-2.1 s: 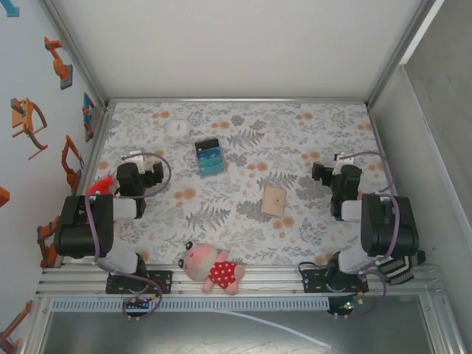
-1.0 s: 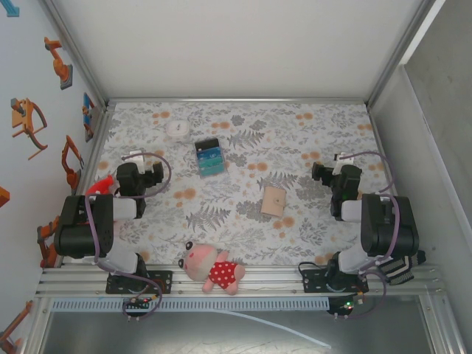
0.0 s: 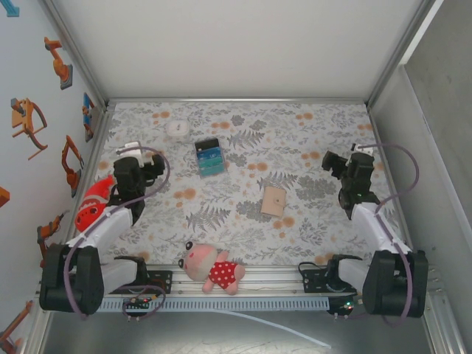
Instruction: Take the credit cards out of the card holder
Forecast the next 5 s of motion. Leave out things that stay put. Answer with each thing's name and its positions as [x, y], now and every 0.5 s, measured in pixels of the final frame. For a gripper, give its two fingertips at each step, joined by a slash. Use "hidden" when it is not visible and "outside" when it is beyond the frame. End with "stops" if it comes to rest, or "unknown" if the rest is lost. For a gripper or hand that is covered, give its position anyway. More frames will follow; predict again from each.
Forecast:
beige card holder: [274, 201] [274, 201] [274, 201] hidden hidden [253, 177] [249, 174] [247, 171] [244, 173] [241, 175] [237, 178]
robot's left gripper: [129, 157]/[155, 154] [158, 166]/[184, 164] [155, 163]/[181, 157] [152, 166]/[178, 159] [144, 164]/[169, 154] [156, 157]/[179, 147] [211, 159]/[231, 157] [229, 166]/[246, 167] [241, 167]/[243, 168] [230, 164]/[231, 165] [232, 171]/[233, 173]
robot's right gripper: [332, 154]/[357, 164] [292, 188]/[318, 194] [268, 196]/[294, 201] [260, 201]/[285, 206] [261, 201]/[279, 203] [253, 191]/[266, 190] [240, 178]/[252, 172] [238, 178]/[249, 172] [237, 177]/[251, 170] [243, 176]/[260, 165] [244, 169]/[249, 163]

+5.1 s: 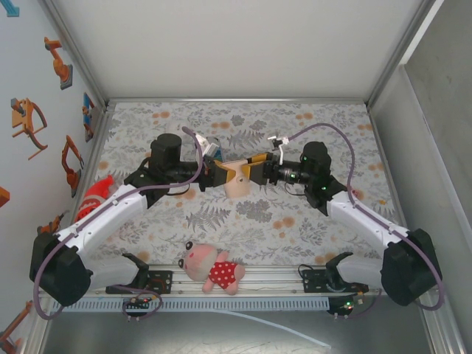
beige card holder: [237, 178] [237, 178] [238, 171] [239, 170] [240, 168] [241, 165] [243, 163] stops
robot's left gripper: [233, 173]/[233, 174] [233, 168]/[236, 176] [230, 179]/[235, 187] [236, 176]/[238, 180] [236, 177]/[237, 179] [238, 168]/[240, 169] stops
robot's right gripper: [242, 168]/[246, 162] [243, 164]/[244, 163] [246, 159]/[246, 158] [247, 160]/[247, 159] [252, 160]/[256, 158] [249, 163]/[254, 162] [243, 161]/[251, 161] [242, 161]/[251, 161] [247, 162]/[249, 162] [260, 161]/[261, 161] [255, 165]/[268, 163]

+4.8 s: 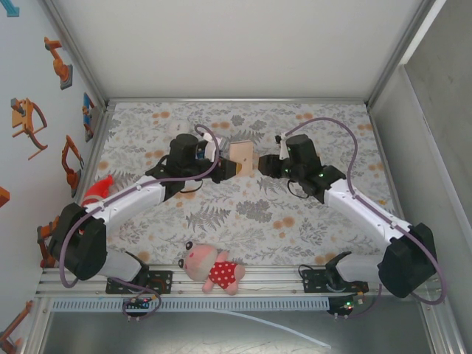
beige card holder: [242, 159] [240, 164] [239, 167] [239, 169] [239, 170] [240, 171] [241, 171] [246, 166] [249, 162] stops
robot's left gripper: [239, 167]/[240, 168] [237, 171]/[238, 172] [235, 177]/[236, 179] [236, 179]/[236, 181] [236, 179]/[236, 181] [237, 179]/[237, 181] [234, 168]/[239, 180] [236, 164]/[246, 175] [238, 161]/[243, 164] [243, 163]/[244, 163] [243, 161]/[249, 165]
robot's right gripper: [260, 162]/[270, 162] [252, 165]/[264, 160] [253, 167]/[261, 160] [252, 168]/[256, 162] [251, 171]/[252, 166] [250, 172]/[251, 168] [254, 171]/[254, 170] [261, 166]/[261, 166] [266, 166]/[267, 165] [262, 165]/[262, 165] [268, 163]/[269, 163]

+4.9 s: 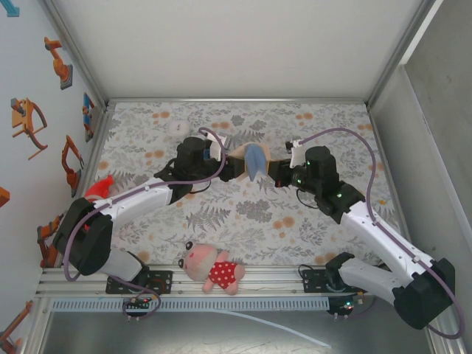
beige card holder: [251, 161] [254, 158] [257, 157] [256, 158] [256, 159] [257, 158] [257, 158] [257, 158] [259, 158] stops
robot's left gripper: [242, 162]/[248, 164] [246, 160]/[253, 165] [246, 161]/[253, 166] [248, 164]/[249, 165] [247, 166]/[248, 166] [247, 164]/[248, 165] [248, 165]/[249, 165] [247, 164]/[249, 166] [247, 163]/[252, 167] [249, 167]/[251, 169] [249, 169]/[250, 170]
robot's right gripper: [267, 164]/[268, 164] [270, 162]/[271, 161] [271, 161]/[272, 161] [269, 161]/[269, 161] [258, 167]/[273, 160] [251, 175]/[271, 164] [252, 175]/[266, 167] [255, 173]/[263, 169] [257, 172]/[263, 170] [259, 169]/[263, 167] [263, 164]/[270, 163]

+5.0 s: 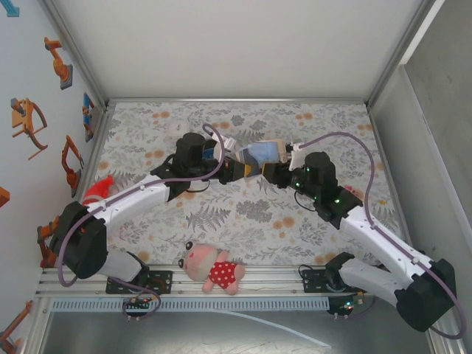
beige card holder: [261, 157] [260, 161] [259, 164] [259, 169] [261, 174] [262, 181] [261, 187] [260, 190] [261, 195] stops
robot's left gripper: [248, 169]/[250, 170] [240, 166]/[242, 166] [244, 166]/[246, 167] [240, 173]/[242, 174] [247, 180]/[249, 180] [252, 187]/[253, 187] [252, 193]/[253, 193] [249, 195]/[252, 194] [243, 198]/[250, 197] [233, 199]/[244, 199] [229, 182]/[242, 182]
robot's right gripper: [263, 164]/[271, 162] [281, 163]/[296, 163] [280, 165]/[296, 165] [277, 166]/[288, 166] [270, 171]/[277, 171] [265, 178]/[266, 179] [265, 186]/[266, 186] [267, 191]/[268, 191] [269, 194]/[270, 194] [271, 194]/[272, 195] [274, 191]/[277, 192]

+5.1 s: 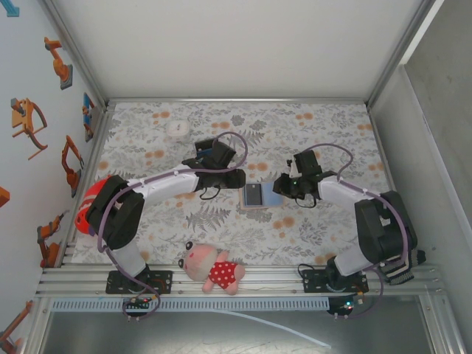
robot's left gripper: [230, 180]/[242, 181] [238, 182]/[248, 184] [238, 187]/[246, 188] [238, 190]/[245, 191] stops
robot's right gripper: [274, 189]/[277, 190] [270, 185]/[273, 186] [268, 187]/[271, 188] [263, 191]/[266, 192] [263, 193]/[266, 195] [263, 193]/[266, 195] [262, 191]/[265, 193] stops

